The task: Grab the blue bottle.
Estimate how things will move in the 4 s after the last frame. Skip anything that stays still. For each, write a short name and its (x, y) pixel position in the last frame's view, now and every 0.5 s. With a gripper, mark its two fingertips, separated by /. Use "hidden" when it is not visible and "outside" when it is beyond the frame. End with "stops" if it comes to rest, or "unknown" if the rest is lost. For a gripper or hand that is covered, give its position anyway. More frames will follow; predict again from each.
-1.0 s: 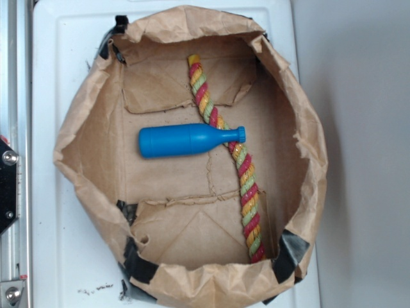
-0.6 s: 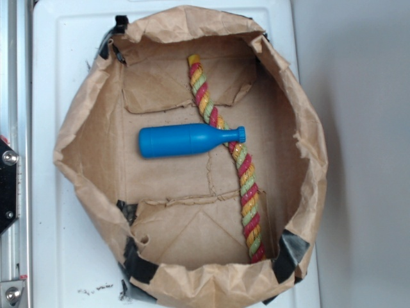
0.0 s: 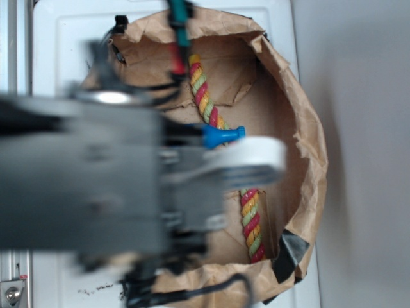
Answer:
blue plastic bottle: (188, 139) hidden hidden hidden (188, 139) (189, 139) (188, 134) (187, 116) hidden
black robot gripper: (114, 140)/(114, 218) (178, 102)/(178, 174) (165, 104)/(165, 176) (173, 105)/(173, 168) (186, 108)/(186, 155) (193, 114)/(193, 155) (186, 117)/(186, 150) (191, 99)/(188, 146) (205, 112)/(202, 172)

